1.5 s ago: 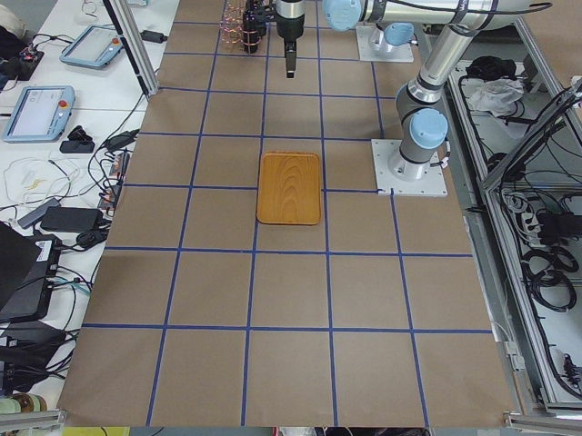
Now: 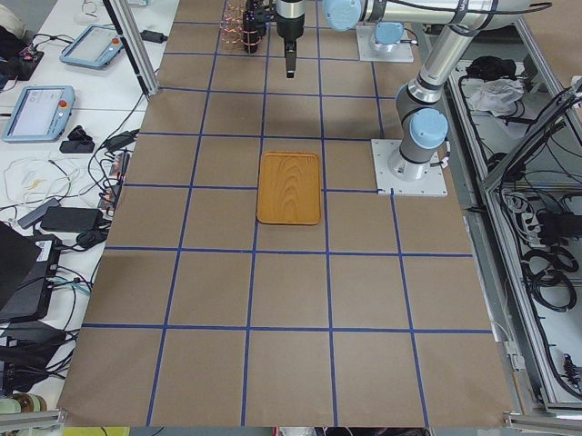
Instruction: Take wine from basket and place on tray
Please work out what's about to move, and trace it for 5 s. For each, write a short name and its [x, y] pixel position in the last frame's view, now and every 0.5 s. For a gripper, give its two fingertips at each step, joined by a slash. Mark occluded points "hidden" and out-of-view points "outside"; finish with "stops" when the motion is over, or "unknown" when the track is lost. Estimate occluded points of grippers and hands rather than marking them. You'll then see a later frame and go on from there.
dark wine bottle: [254, 22] [254, 22] [254, 22] [254, 16] [254, 9] [260, 12] [273, 25] [285, 37] [288, 55] [290, 74] [291, 93]
robot's left gripper: [290, 78]/[289, 59] [291, 78]/[289, 59] [291, 78]/[290, 59] [291, 78]/[290, 60] [292, 79]/[290, 60] [292, 79]/[290, 61] [291, 79]/[290, 61] [291, 79]/[289, 61] [288, 85]/[286, 65] [289, 87]/[286, 68] [288, 91]/[284, 72]
robot's right gripper: outside outside outside outside outside outside outside outside [291, 44]/[293, 39] [293, 66]/[294, 61] [292, 69]/[294, 65]

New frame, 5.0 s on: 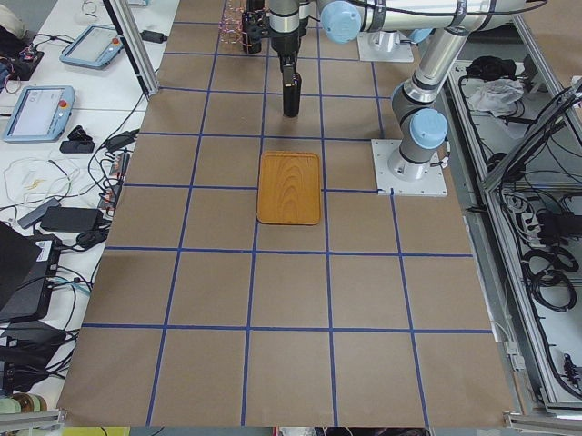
robot's left gripper: [288, 91]/[284, 72] [287, 93]/[283, 74] [288, 88]/[285, 69] [290, 66]/[292, 49] [289, 64]/[294, 48] [291, 73]/[296, 59] [291, 78]/[295, 65] [292, 77]/[295, 67] stops
robot's right gripper: [292, 69]/[294, 65] [288, 68]/[293, 59] [270, 14]/[273, 2] outside stops

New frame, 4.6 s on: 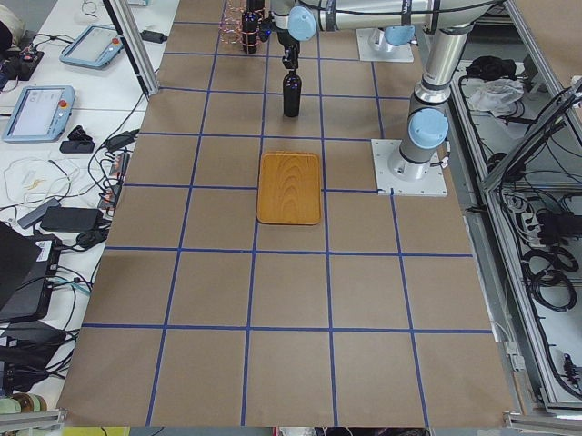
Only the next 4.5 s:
dark wine bottle: [292, 92] [284, 101] [276, 110] [279, 137] [283, 161] [284, 167] stops
robot's left gripper: [294, 75]/[296, 69] [291, 72]/[293, 67] [281, 82]/[282, 76] [277, 118]/[278, 111] [286, 145]/[286, 137] [285, 151]/[285, 143] [283, 149]/[284, 130] [276, 122]/[276, 102] [275, 92]/[276, 73] [281, 79]/[284, 61]

